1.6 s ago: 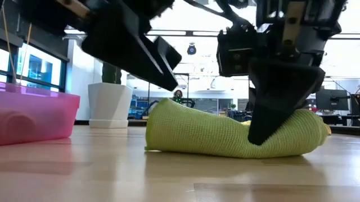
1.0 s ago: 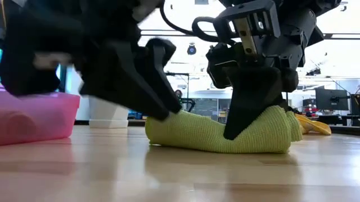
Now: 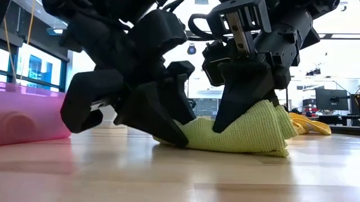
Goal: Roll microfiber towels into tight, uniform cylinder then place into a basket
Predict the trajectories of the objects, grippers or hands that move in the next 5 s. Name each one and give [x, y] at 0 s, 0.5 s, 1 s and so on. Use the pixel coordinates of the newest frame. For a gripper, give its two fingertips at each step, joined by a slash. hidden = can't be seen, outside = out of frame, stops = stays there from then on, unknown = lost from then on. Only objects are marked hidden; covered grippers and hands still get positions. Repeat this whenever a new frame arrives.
rolled green microfiber towel: [232, 131] [227, 129] [214, 128] [124, 85] [25, 30] hidden hidden hidden hidden hidden hidden
left gripper: [184, 144]/[195, 123] [180, 142]/[185, 125] [166, 139]/[170, 125] outside outside outside outside outside [8, 93]/[3, 87] [20, 46]/[8, 40] [128, 14]/[122, 10]
right gripper: [217, 131]/[233, 122] [233, 113]/[247, 110] [262, 79]/[277, 80] [294, 66]/[304, 66] [322, 63]/[327, 61] [324, 59]/[328, 58] [321, 57]/[325, 57] [320, 57]/[324, 57] [323, 55]/[327, 55] [314, 38]/[318, 37] [292, 33]/[292, 29]

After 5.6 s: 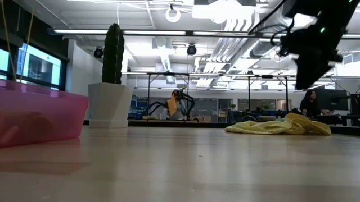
yellow microfiber towel: [280, 126] [280, 126] [280, 126] [273, 127] [245, 128] [244, 128] [240, 101] [236, 111] [231, 121] [227, 129] [228, 129]
right gripper: [297, 89]/[304, 88] [281, 100]/[289, 99] [283, 117]/[281, 114] [276, 129]/[279, 125] [254, 128]/[257, 125] [254, 127]/[256, 124] [246, 70]/[249, 67] [249, 68]/[250, 64] [252, 67]/[252, 60] [253, 70]/[251, 62] [248, 97]/[242, 91]

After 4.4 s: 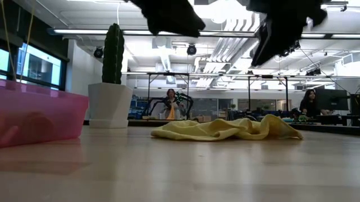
yellow microfiber towel: [227, 129] [228, 129] [228, 129] [232, 120] [236, 108] [234, 104] [232, 103] [231, 103] [228, 103] [224, 103] [222, 100]
left gripper: [204, 26]/[198, 35] [202, 29]/[196, 38] [200, 33]/[195, 42] [199, 35]/[194, 43] [201, 32]/[194, 40] [208, 29]/[199, 36] [213, 39]/[203, 42] [214, 44]/[207, 44] [215, 46]/[210, 44] [218, 44]/[213, 42] [222, 39]/[217, 37]
right gripper: [254, 65]/[253, 57] [249, 92]/[244, 85] [244, 118]/[234, 114] [232, 97]/[233, 93] [223, 61]/[224, 58] [216, 48]/[218, 45] [215, 47]/[217, 44] [216, 46]/[218, 44] [233, 56]/[237, 56] [268, 81]/[271, 79] [286, 105]/[291, 110]

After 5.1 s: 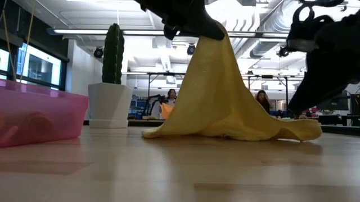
yellow microfiber towel: [222, 100] [226, 95] [230, 89] [230, 89] [220, 83] [206, 71] [202, 58] [212, 54] [214, 59] [217, 59] [220, 57]
left gripper: [223, 38]/[218, 36] [225, 28]/[220, 26] [227, 18]/[222, 17] [225, 18]/[221, 16] [217, 18]/[213, 16] outside outside outside outside outside [184, 7]/[181, 6]
right gripper: [289, 109]/[295, 117] [293, 112]/[299, 115] [296, 116]/[303, 113] [300, 118]/[303, 114] [292, 95]/[295, 91] [268, 57]/[271, 54] [252, 27]/[255, 24] [252, 24]/[254, 20] [254, 27]/[257, 24] [250, 27]/[252, 24] [244, 26]/[246, 23]

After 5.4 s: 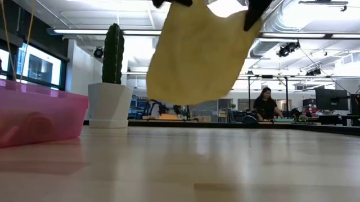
yellow microfiber towel: [200, 52] [225, 69] [205, 66] [217, 81] [211, 83] [202, 83] [204, 95] [207, 102] [211, 102] [216, 102] [206, 109]
left gripper: [191, 4]/[187, 3] [189, 21]/[186, 20] [185, 22]/[182, 20] [189, 23]/[185, 21] [181, 35]/[178, 33] [178, 43]/[175, 40] [175, 61]/[172, 58] [168, 71]/[166, 67] [165, 68]/[163, 64] [163, 64]/[161, 59] [158, 57]/[155, 53]
right gripper: [245, 30]/[247, 26] [243, 35]/[245, 32] [240, 41]/[242, 38] [239, 36]/[241, 33] [237, 43]/[240, 40] [237, 54]/[240, 51] [255, 85]/[257, 81] [268, 93]/[270, 89] [280, 89]/[278, 85] [292, 84]/[286, 82] [320, 78]/[304, 80]

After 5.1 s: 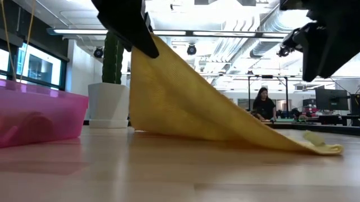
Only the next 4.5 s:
yellow microfiber towel: [204, 111] [204, 122] [205, 128] [206, 128] [207, 128] [207, 126] [207, 125] [208, 124] [209, 118] [209, 112]
left gripper: [156, 56]/[154, 52] [154, 86]/[152, 80] [157, 101]/[156, 94] [160, 102]/[159, 95] [159, 100]/[157, 93] [155, 97]/[154, 90] [152, 94]/[151, 88] [150, 94]/[149, 88] [153, 86]/[152, 81] [157, 78]/[156, 73]
right gripper: [325, 77]/[307, 80] [350, 108]/[324, 109] [348, 128]/[323, 126] [338, 137]/[316, 133] [338, 139]/[320, 136] [340, 144]/[330, 140] [343, 148]/[339, 144] [352, 146]/[348, 143] [324, 131]/[323, 127] [294, 114]/[295, 110]

